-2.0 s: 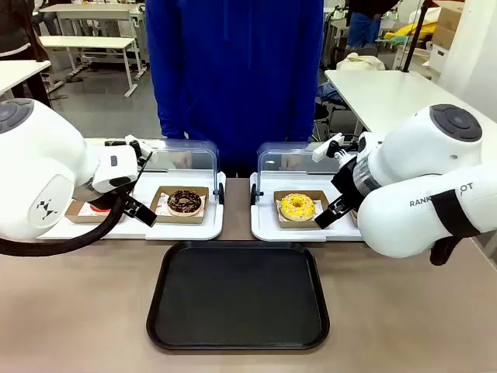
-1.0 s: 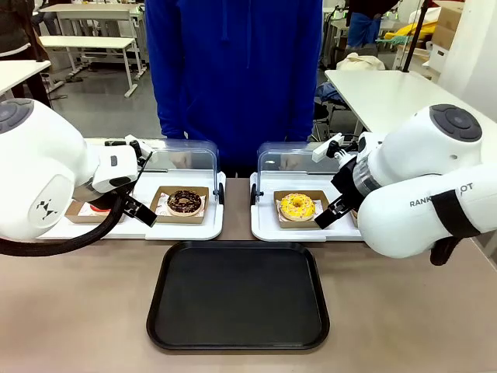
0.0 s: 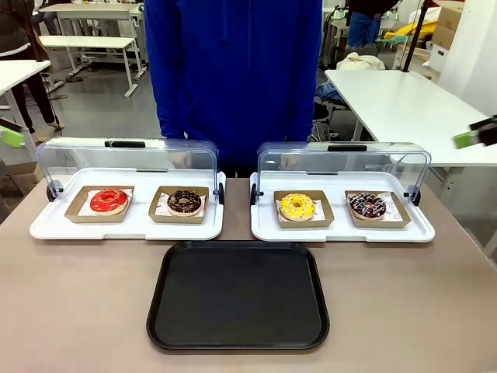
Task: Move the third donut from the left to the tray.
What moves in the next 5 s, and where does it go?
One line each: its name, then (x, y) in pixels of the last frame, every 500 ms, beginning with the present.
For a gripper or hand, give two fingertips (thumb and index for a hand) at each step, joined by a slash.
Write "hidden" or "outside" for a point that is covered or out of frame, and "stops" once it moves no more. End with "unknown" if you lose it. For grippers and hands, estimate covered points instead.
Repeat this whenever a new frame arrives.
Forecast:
robot's left gripper: (25, 147)/(24, 135) outside outside stops
robot's right gripper: (472, 131)/(456, 141) outside outside outside stops

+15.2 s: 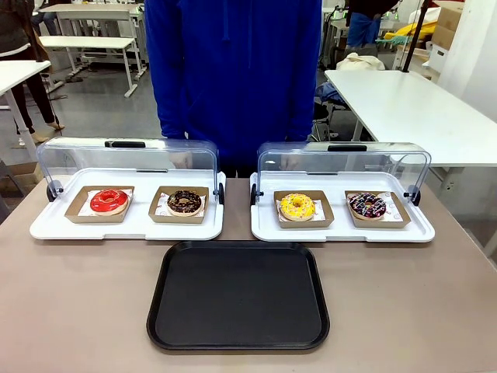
hand on the left: (189, 165)/(183, 169) (189, 165)/(183, 169) (189, 165)/(183, 169) (189, 165)/(183, 169) (189, 165)/(183, 169) (189, 165)/(183, 170) (189, 166)/(183, 170) (187, 166)/(182, 171) (181, 167)/(175, 171) (172, 167)/(167, 172) (164, 168)/(159, 174)
hand on the right: (283, 166)/(288, 171) (283, 166)/(288, 171) (283, 166)/(288, 171) (283, 166)/(288, 171) (283, 166)/(288, 171) (288, 157)/(293, 163) (303, 133)/(306, 142) (309, 108)/(306, 128) (297, 126)/(297, 146) stops

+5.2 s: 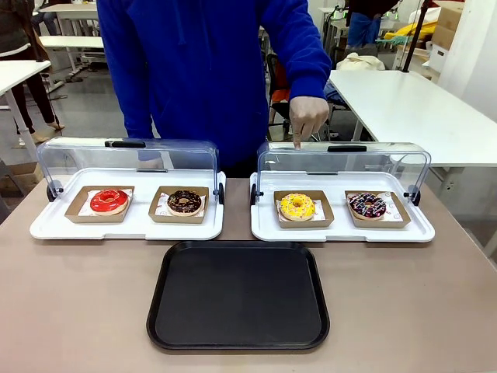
hand on the left: (161, 169)/(155, 174) (182, 168)/(176, 173) (187, 167)/(182, 172) stops
robot's right gripper: outside outside (446, 132)/(447, 152) (373, 170)/(380, 201) (344, 192)/(347, 225) (335, 199)/(338, 231) (337, 199)/(340, 230) (325, 200)/(329, 228) (320, 203)/(325, 231) (321, 207)/(326, 234) (321, 218)/(322, 228)

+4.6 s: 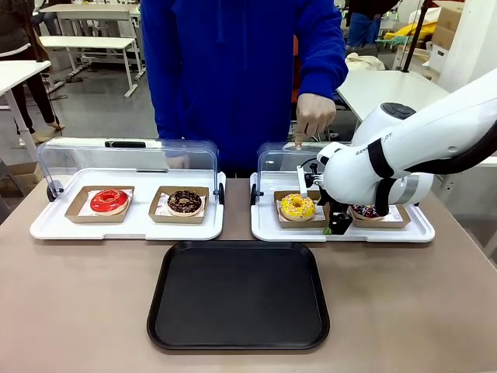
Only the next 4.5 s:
yellow donut in cardboard box: (302, 208) (302, 208) (301, 208) (301, 205) (302, 203) (306, 194) (306, 186) (290, 197) (269, 226) (247, 255)
hand on the right: (300, 128)/(298, 148) (300, 128)/(298, 148) (300, 128)/(298, 148) (294, 123)/(290, 141) (284, 134)/(282, 145) (284, 164)/(289, 170) stops
robot's right gripper: (320, 207)/(325, 234) (322, 222)/(322, 225) (322, 222)/(322, 226) (323, 224)/(323, 224) (322, 225)/(322, 226) (332, 211)/(332, 212) (333, 212)/(334, 213) (309, 220)/(310, 221) (283, 260)/(283, 261) (274, 282)/(274, 282)

